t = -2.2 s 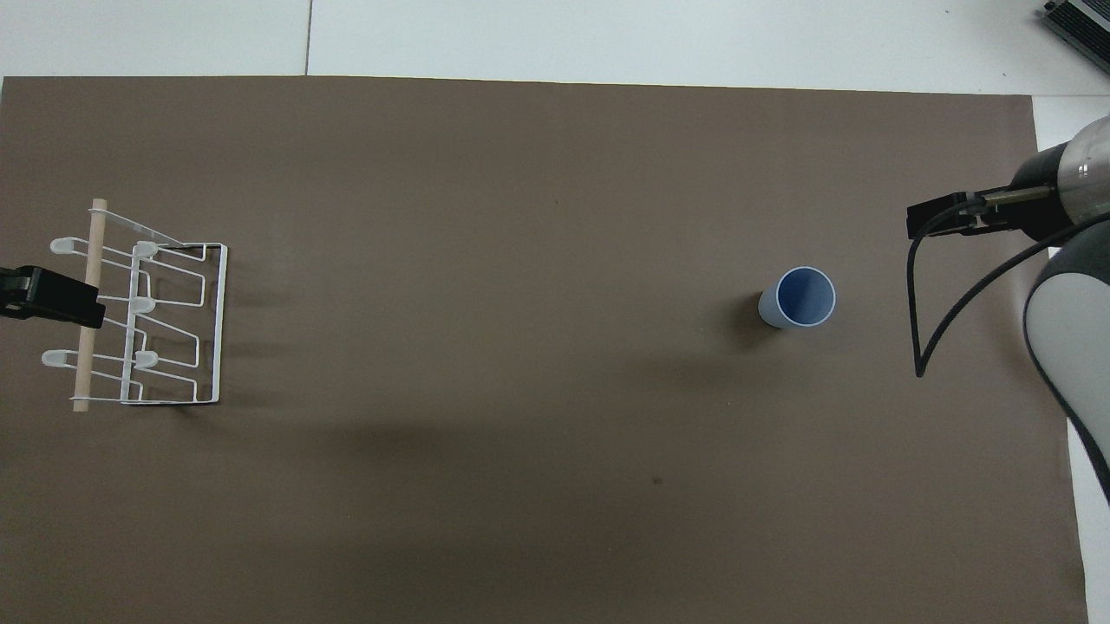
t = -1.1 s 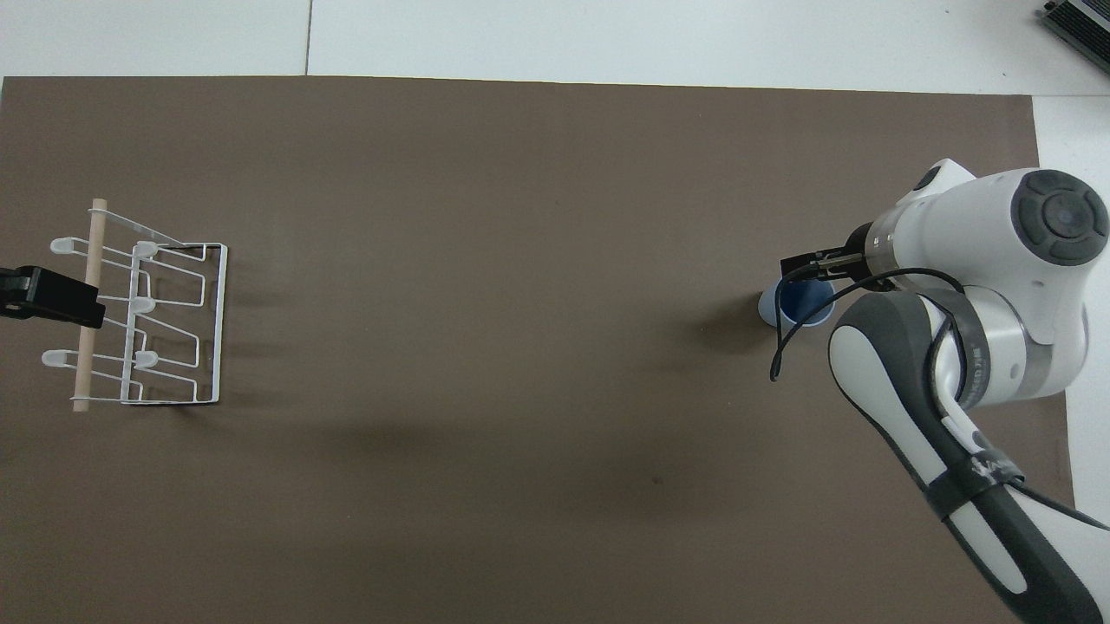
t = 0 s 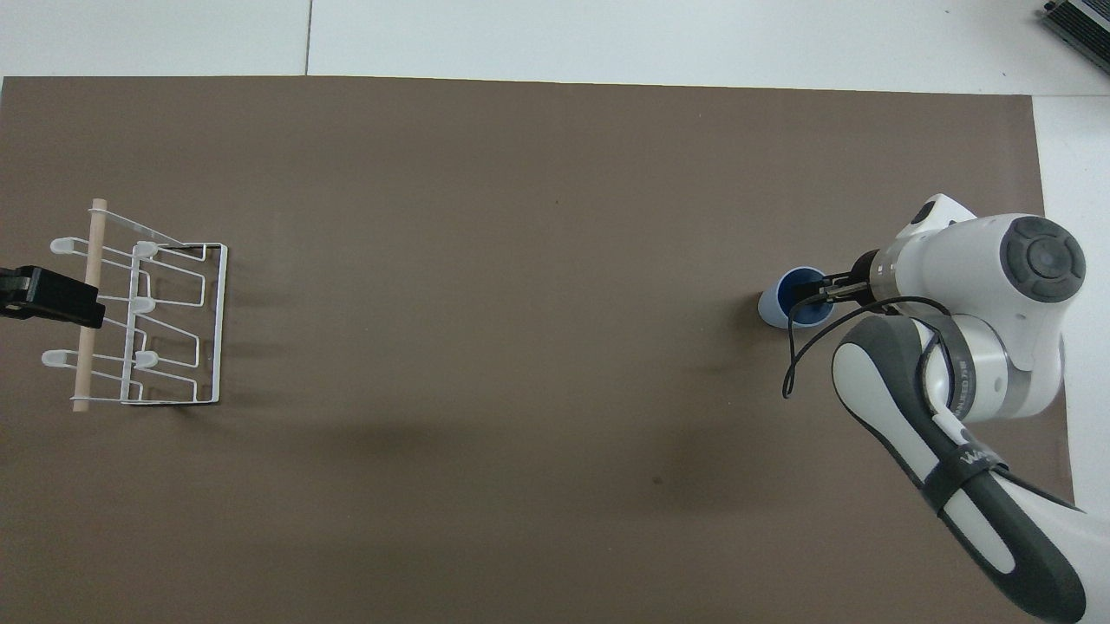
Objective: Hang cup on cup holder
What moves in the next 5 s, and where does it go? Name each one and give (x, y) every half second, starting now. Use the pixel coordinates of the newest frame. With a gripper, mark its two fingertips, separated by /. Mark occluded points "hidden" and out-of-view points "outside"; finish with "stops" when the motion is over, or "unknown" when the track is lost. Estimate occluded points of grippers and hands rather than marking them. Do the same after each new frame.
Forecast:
blue plastic cup: (798, 298) (799, 297) (806, 296) (814, 289) (781, 284) (633, 292) (470, 286) (402, 277) (389, 256) (392, 241) (403, 231)
robot's left gripper: (89, 313)/outside (89, 313)/outside (89, 313)/outside (90, 314)/outside (102, 315)/(0, 309) (130, 319)/(42, 300) (172, 322)/(118, 255) (222, 312)/(199, 220) (278, 308)/(265, 209) (332, 299)/(319, 201) (392, 284)/(379, 192)
robot's right gripper: (862, 281)/(800, 292) (838, 288)/(814, 292) (827, 294)/(823, 294) (904, 249)/(898, 250) (824, 284)/(819, 286) (668, 287)/(664, 288) (512, 294)/(508, 293) (438, 304)/(435, 301) (430, 287)/(427, 284) (433, 273)/(430, 269) (443, 259)/(440, 255)

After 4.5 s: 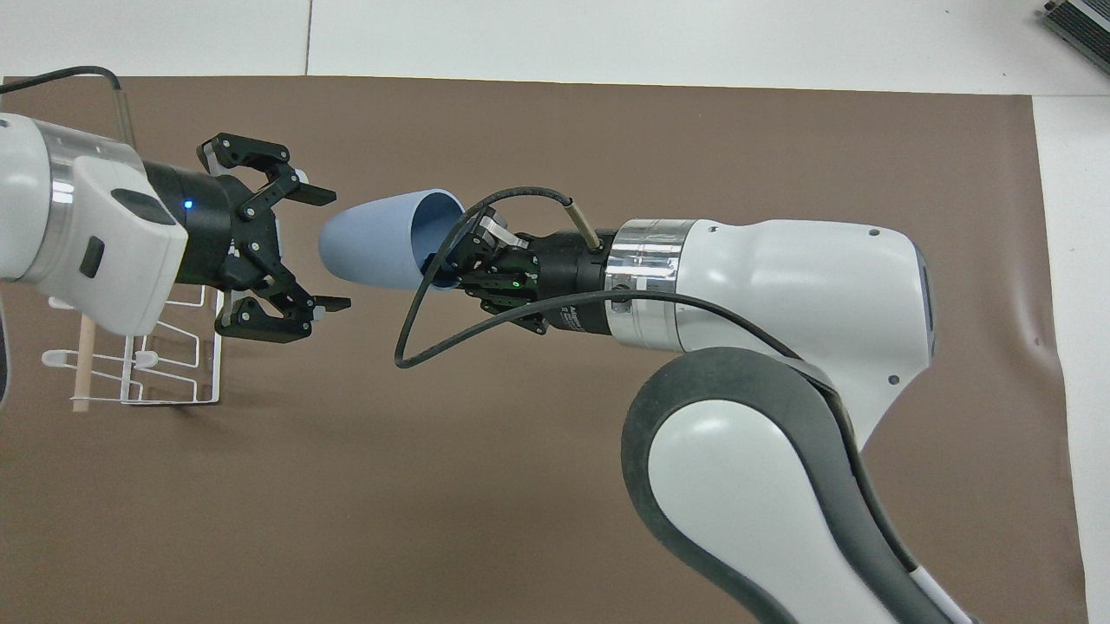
blue plastic cup: (392, 239) (405, 230) (414, 223) (414, 222) (416, 223) (426, 230) (412, 232) (383, 235) (308, 231) (222, 221) (154, 219)
robot's left gripper: (337, 297)/(324, 199) (395, 281)/(382, 191) (406, 269)/(393, 191) (407, 269)/(392, 192) (407, 269)/(392, 192) (410, 281)/(397, 205) (404, 282)/(391, 207) (364, 282)/(351, 210) (293, 275)/(280, 204) (173, 248)/(165, 173) (122, 255)/(118, 180)
robot's right gripper: (433, 272)/(430, 268) (444, 259)/(441, 255) (454, 255)/(451, 251) (455, 254)/(452, 250) (455, 253)/(452, 249) (472, 238)/(452, 206) (469, 238)/(450, 206) (471, 232)/(452, 200) (471, 231)/(451, 199) (502, 226)/(482, 218) (640, 244)/(620, 256)

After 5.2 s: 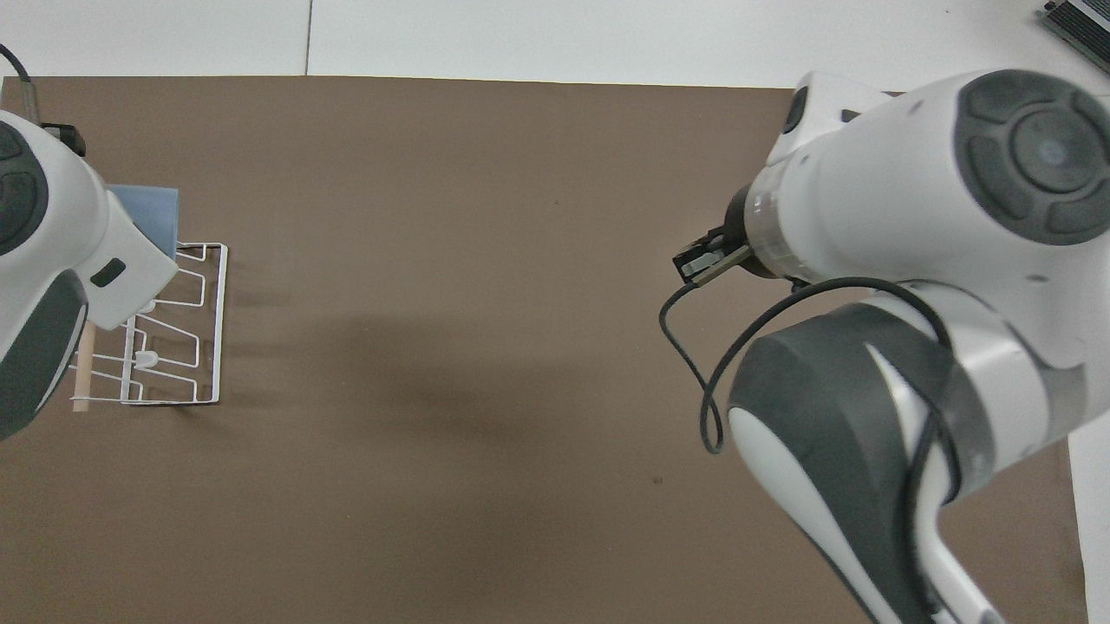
blue plastic cup: (125, 222) (108, 215) (69, 202) hidden hidden hidden hidden hidden (189, 262) stops
robot's left gripper: (73, 255)/(67, 180) (57, 247)/(54, 175) (50, 227)/(47, 158) (38, 223)/(36, 156) (53, 246)/(50, 182) (60, 259)/(61, 197) (59, 270)/(60, 189) (55, 281)/(43, 198) (61, 324)/(18, 242) (84, 374)/(9, 311) (108, 352)/(18, 311)
robot's right gripper: (725, 237)/(703, 249) (926, 259)/(892, 270) (974, 264)/(922, 276) (996, 266)/(909, 271) (988, 270)/(900, 271) stops

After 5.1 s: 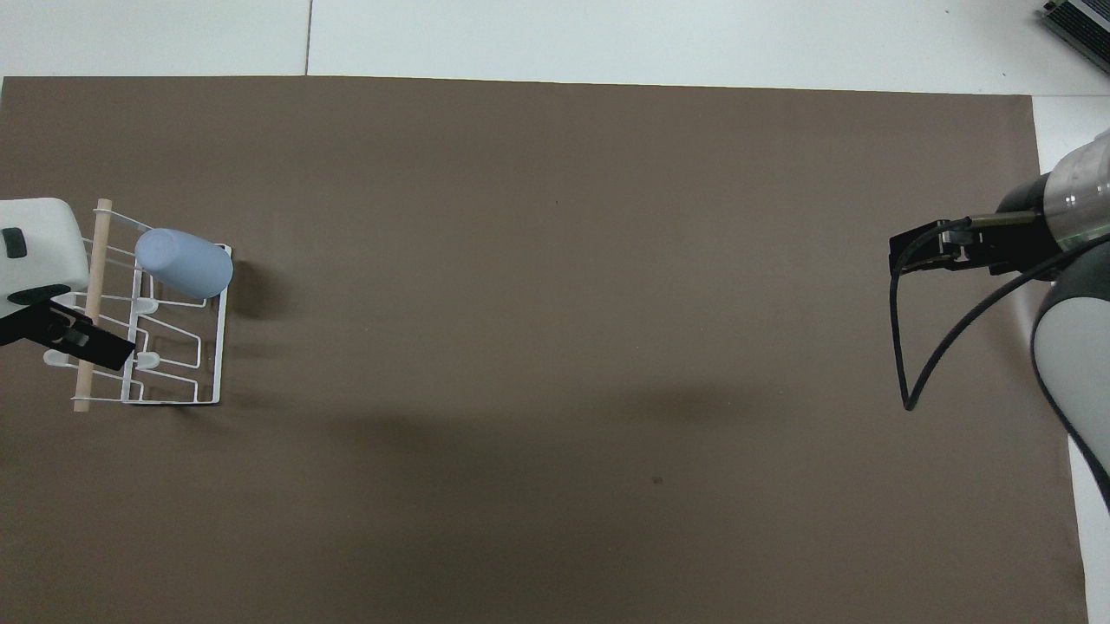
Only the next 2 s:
robot's left gripper: (112, 347)/(22, 307) (116, 340)/(26, 301) (98, 322)/(2, 293) (94, 297)/outside (54, 296)/outside

